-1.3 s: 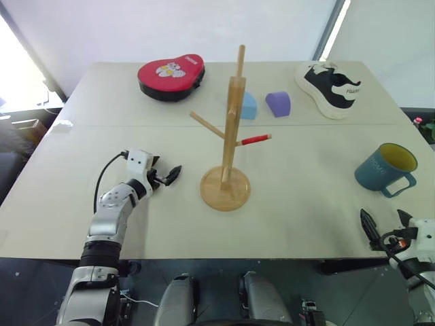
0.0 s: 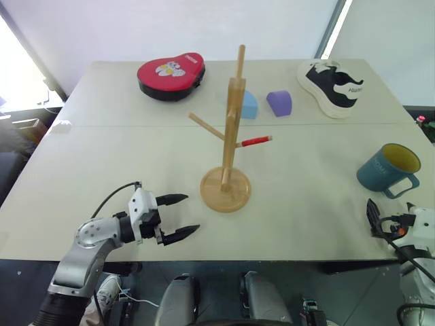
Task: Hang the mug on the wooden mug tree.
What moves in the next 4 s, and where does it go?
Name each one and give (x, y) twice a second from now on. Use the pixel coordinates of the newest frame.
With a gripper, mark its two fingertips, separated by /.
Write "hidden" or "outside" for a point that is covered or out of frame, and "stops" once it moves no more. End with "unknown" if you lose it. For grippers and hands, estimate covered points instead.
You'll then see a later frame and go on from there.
teal mug with yellow interior: (386, 168) (386, 168) (384, 167) (382, 171) (327, 179) (279, 171) (266, 164) (256, 168) (247, 162)
left gripper: (188, 196)/(200, 225) (207, 198)/(216, 233) (214, 200)/(224, 236) (215, 200)/(226, 237) (200, 194)/(212, 227) (185, 180)/(198, 209) (177, 166)/(194, 194) (178, 160)/(196, 189) (179, 158)/(197, 187)
right gripper: (369, 198)/(407, 202) (389, 194)/(424, 202) (392, 187)/(417, 192) (392, 182)/(404, 182) (341, 170)/(346, 167) (290, 148)/(292, 144) (269, 135)/(269, 130) (254, 139)/(253, 133) (245, 143)/(245, 112)

